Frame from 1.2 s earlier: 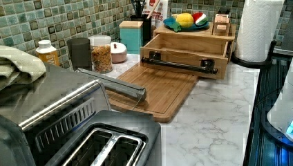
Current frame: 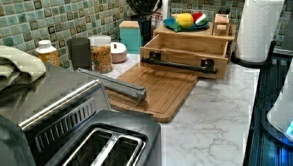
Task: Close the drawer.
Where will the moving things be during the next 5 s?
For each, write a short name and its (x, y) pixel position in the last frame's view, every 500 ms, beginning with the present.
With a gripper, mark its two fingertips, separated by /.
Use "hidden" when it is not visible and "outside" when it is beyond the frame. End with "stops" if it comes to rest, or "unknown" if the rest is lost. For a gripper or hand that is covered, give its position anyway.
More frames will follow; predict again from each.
wooden drawer with black handle: (185, 55) (185, 55) (185, 55) (185, 55) (186, 55) (186, 54) (188, 52) (190, 49) (192, 46) (194, 43) (194, 43)
black robot gripper: (146, 43)/(148, 42) (151, 53)/(154, 52) (156, 62)/(159, 61) (161, 70)/(163, 69) (167, 76)/(170, 75) (173, 78)/(175, 77) (175, 72)/(177, 71) (179, 66)/(180, 65) (182, 60)/(184, 59) (185, 56)/(187, 55) (185, 56)/(187, 55)

